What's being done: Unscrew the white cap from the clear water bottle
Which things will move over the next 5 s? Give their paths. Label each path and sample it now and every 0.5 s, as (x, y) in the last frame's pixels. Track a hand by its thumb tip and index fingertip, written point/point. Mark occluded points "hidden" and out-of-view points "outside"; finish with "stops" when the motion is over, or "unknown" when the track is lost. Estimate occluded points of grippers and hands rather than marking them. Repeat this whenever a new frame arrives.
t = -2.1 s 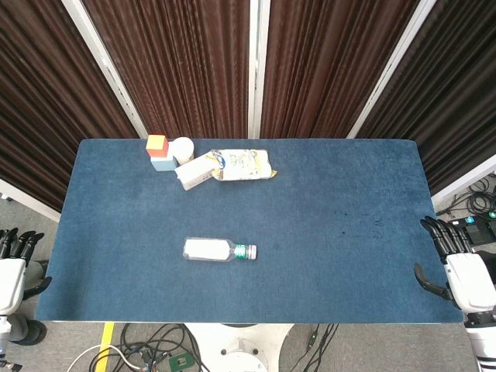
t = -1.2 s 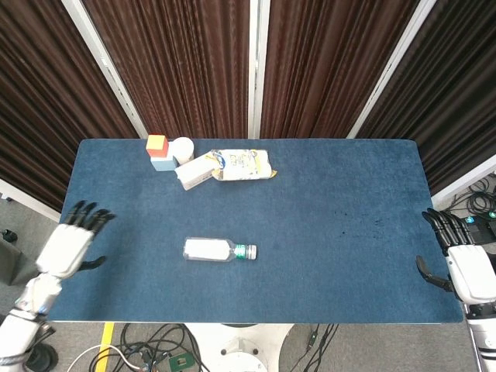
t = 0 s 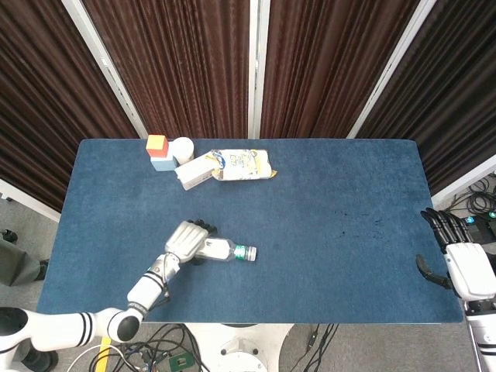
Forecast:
clear water bottle: (218, 250) (222, 247) (234, 243) (243, 244) stops
white bottle cap: (252, 253) (257, 243) (271, 234) (279, 234) stops
left robot hand: (201, 263)/(216, 232) (207, 263)/(216, 233) (224, 260)/(229, 232) (233, 261)/(237, 232) stops
right robot hand: (419, 255)/(422, 212) (407, 256)/(409, 211) (339, 257)/(334, 205) (288, 255)/(279, 214) (286, 263)/(276, 221) (285, 265)/(275, 223) (285, 263)/(274, 221) (288, 263)/(277, 221) (286, 266)/(274, 222) (285, 270)/(272, 226) (289, 261)/(279, 219)

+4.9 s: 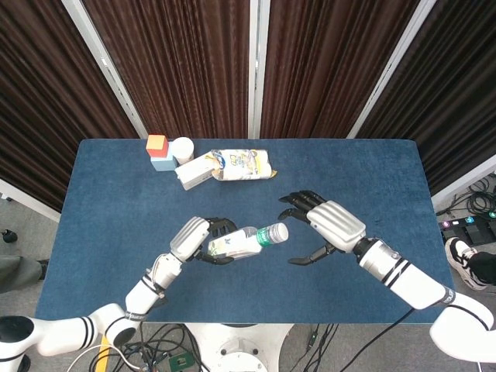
clear water bottle: (243, 242) (243, 243) (243, 242) (244, 242) (244, 242) (241, 243) (234, 243) (212, 241) (203, 236) (198, 238) (198, 238)
white bottle cap: (280, 232) (281, 234) (281, 233) (280, 230) (279, 231) (282, 229) (295, 222) (315, 228) (301, 242) (282, 253) (268, 274)
left robot hand: (233, 259)/(236, 229) (233, 260)/(236, 230) (233, 260)/(236, 230) (234, 260)/(237, 230) (233, 260)/(237, 231) (231, 260)/(235, 231) (223, 259)/(228, 230) (198, 256)/(208, 228) (183, 253)/(198, 214) (163, 237)/(169, 200) (98, 240)/(96, 201)
right robot hand: (289, 260)/(279, 219) (287, 267)/(276, 224) (286, 265)/(273, 222) (289, 244)/(271, 207) (287, 240)/(272, 214) (288, 238)/(276, 216) (300, 232)/(289, 212) (320, 237)/(310, 220) (305, 250)/(296, 233) (295, 250)/(281, 230) (348, 245)/(339, 211)

